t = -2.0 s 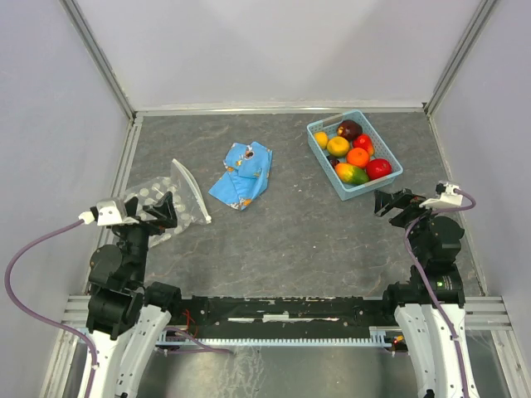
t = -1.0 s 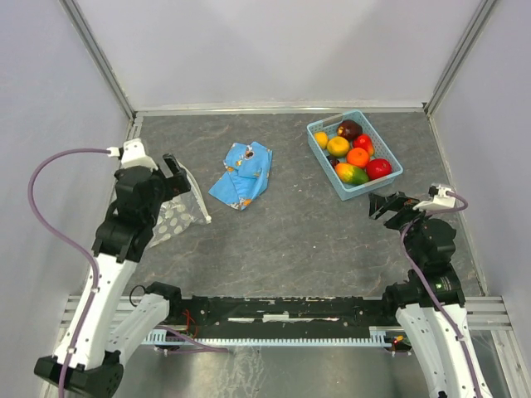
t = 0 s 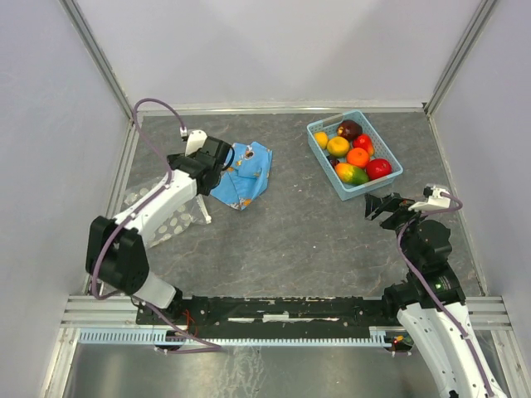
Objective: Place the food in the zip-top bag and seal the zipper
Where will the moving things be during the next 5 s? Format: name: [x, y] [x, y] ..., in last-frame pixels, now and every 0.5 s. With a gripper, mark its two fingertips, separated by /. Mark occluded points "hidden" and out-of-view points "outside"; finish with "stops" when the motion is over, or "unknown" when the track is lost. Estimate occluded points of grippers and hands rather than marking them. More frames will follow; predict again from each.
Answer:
clear dotted zip-top bag: [164, 205] [164, 205] [164, 205] [164, 205] [167, 203] [173, 200] [187, 200] [207, 204] [226, 211] [243, 220] [254, 212]
robot's left gripper: [174, 183]/[200, 179] [183, 178]/[203, 176] [184, 179]/[198, 179] [182, 179]/[190, 179] [184, 181]/[186, 181] [182, 175]/[182, 175] [187, 168]/[187, 168] [216, 183]/[216, 183] [238, 191]/[238, 191] [260, 202]/[260, 202] [270, 195]/[270, 195]
robot's right gripper: [367, 193]/[392, 197] [365, 193]/[391, 198] [365, 193]/[391, 198] [365, 193]/[391, 198] [365, 193]/[390, 198] [356, 196]/[382, 200] [337, 195]/[360, 196] [308, 194]/[330, 193] [272, 200]/[294, 197] [277, 197]/[299, 195] [286, 201]/[299, 200]

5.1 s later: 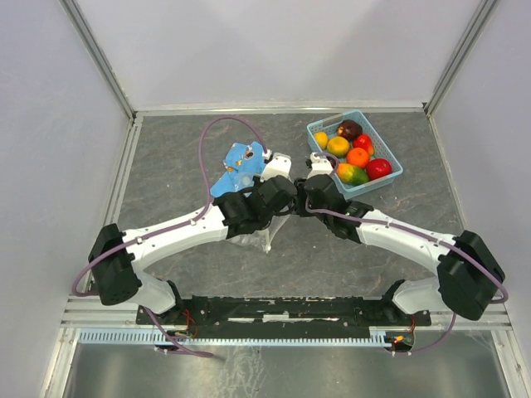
clear dotted zip-top bag: [256, 211] [259, 211] [261, 211] [262, 206] [266, 199] [265, 195] [259, 196] stops
robot's left gripper: [270, 195]/[270, 195] [263, 197]/[268, 198] [262, 208]/[273, 211] [258, 213]/[258, 213] [249, 198]/[249, 198] [250, 191]/[250, 191] [248, 189]/[248, 189] [245, 194]/[245, 194] stops
robot's right gripper: [287, 201]/[298, 201] [293, 206]/[293, 206] [292, 205]/[292, 205] [298, 204]/[298, 204] [304, 206]/[304, 206] [293, 199]/[301, 197] [311, 186]/[327, 181] [340, 175]/[358, 172] [349, 172]/[372, 167] [339, 176]/[360, 167] [336, 180]/[356, 172]

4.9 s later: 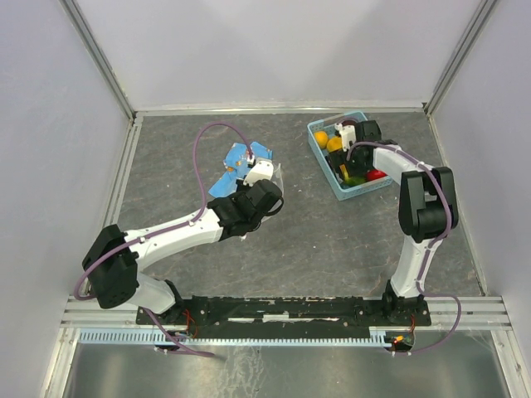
clear dotted zip-top bag: [256, 198] [256, 198] [256, 198] [257, 200] [258, 201] [259, 201] [260, 204] [261, 206] [262, 207] stops
green-orange mango: [351, 174] [350, 174] [350, 172] [351, 171] [323, 184] [294, 199] [282, 202] [283, 202] [286, 202] stops
robot's left gripper: [246, 195]/[246, 195] [247, 194]/[247, 194] [248, 194]/[248, 194] [249, 196]/[249, 196] [252, 197]/[252, 197] [256, 198]/[256, 198] [261, 199]/[261, 199] [269, 202]/[269, 202] [278, 205]/[278, 205] [276, 204]/[276, 204] [281, 206]/[281, 206]
robot's right gripper: [336, 181]/[357, 172] [335, 180]/[354, 173] [338, 170]/[357, 166] [339, 163]/[359, 163] [309, 181]/[327, 181] [280, 196]/[294, 196] [268, 199]/[280, 201] [273, 193]/[287, 198] [277, 189]/[291, 195] stops

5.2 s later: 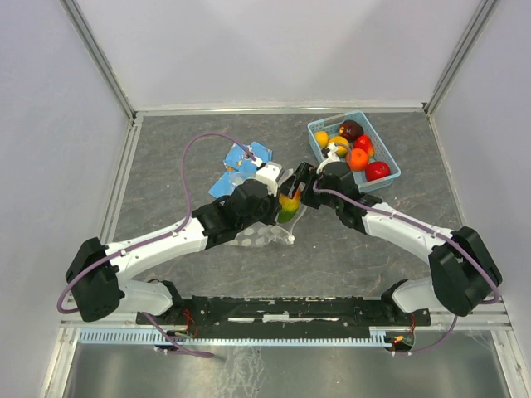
clear dotted zip-top bag: [265, 211] [270, 208] [273, 207] [273, 207] [273, 207] [273, 196] [267, 197] [258, 203] [254, 207] [255, 208] [251, 207]
green-orange mango: [289, 206] [289, 211] [289, 213] [288, 213] [287, 212] [286, 202] [275, 201] [260, 205] [251, 207] [248, 209] [237, 206]
robot's left gripper: [281, 206]/[281, 206] [279, 205]/[279, 205] [278, 205]/[278, 205] [278, 204]/[278, 204] [277, 205]/[277, 205] [270, 194]/[270, 194] [265, 188]/[265, 188] [261, 200]/[261, 200] [251, 201]/[251, 201] [250, 200]/[250, 200] [246, 198]/[246, 198]
robot's right gripper: [277, 189]/[294, 195] [287, 187]/[307, 192] [305, 195]/[323, 196] [305, 216]/[316, 216] [303, 214]/[303, 214] [305, 194]/[305, 194] [310, 188]/[310, 188] [294, 194]/[294, 194] [292, 202]/[292, 202] [290, 201]/[290, 201] [292, 208]/[292, 208]

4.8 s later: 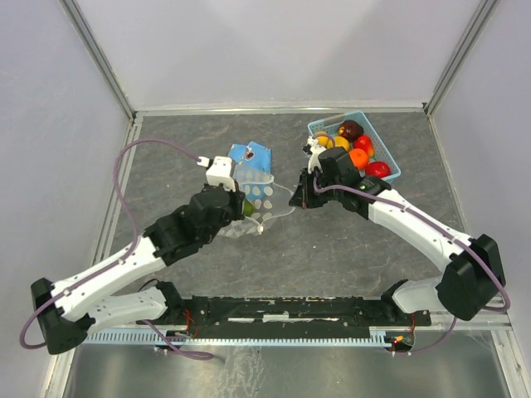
clear dotted zip-top bag: [251, 204] [251, 210] [251, 215] [251, 215] [251, 215] [251, 215] [252, 215] [253, 216] [254, 216] [256, 217] [260, 218]
red apple: [377, 172] [377, 172] [377, 172] hidden [377, 172] [375, 172] [371, 173] [367, 173] [364, 169] [346, 179] [321, 194]
robot's left gripper: [244, 193]/[244, 193] [248, 201]/[248, 201] [250, 208]/[250, 208] [252, 209]/[252, 209] [253, 209]/[253, 209] [254, 210]/[254, 210] [255, 210]/[255, 210] [255, 210]/[255, 210] [256, 211]/[256, 211] [259, 212]/[259, 212] [266, 208]/[266, 208]
robot's right gripper: [291, 202]/[291, 202] [291, 210]/[293, 209] [296, 206]/[311, 202] [335, 174]/[361, 171] [354, 171]/[381, 169] [361, 169]/[388, 167] [359, 175]/[384, 174] [356, 174]/[379, 174] [352, 164]/[376, 166] [332, 171]/[355, 172] [310, 186]/[330, 184]

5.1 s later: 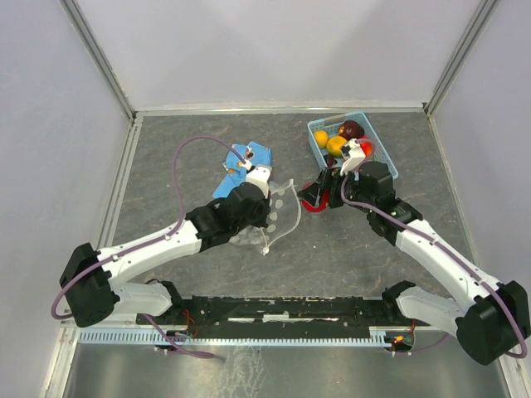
clear dotted zip-top bag: [261, 218] [265, 220] [268, 229] [271, 234] [273, 237] [273, 236] [273, 231] [273, 228] [279, 219] [285, 208] [276, 204]
green-orange mango: hidden hidden [253, 235] [254, 241] [256, 244] [256, 243] [256, 240] [257, 238] [266, 236] [276, 232] [263, 224]
red apple: [314, 198] [299, 205] [297, 204] [296, 207] [290, 213] [284, 218] [280, 217] [276, 214] [275, 209] [275, 203] [266, 195]
robot's left gripper: [269, 209]/[269, 209] [277, 210]/[277, 210] [281, 213]/[281, 213] [290, 218]/[290, 218] [292, 222]/[292, 222] [290, 221]/[290, 221] [288, 219]/[288, 219] [287, 218]/[287, 218] [278, 208]/[278, 208] [272, 201]/[272, 201] [255, 190]/[255, 190]
robot's right gripper: [299, 193]/[317, 190] [284, 203]/[299, 197] [283, 199]/[300, 197] [281, 201]/[298, 203] [277, 204]/[296, 207] [278, 203]/[298, 206] [295, 200]/[316, 198] [306, 212]/[312, 211] [303, 191]/[303, 191] [311, 193]/[311, 193] [306, 194]/[310, 193]

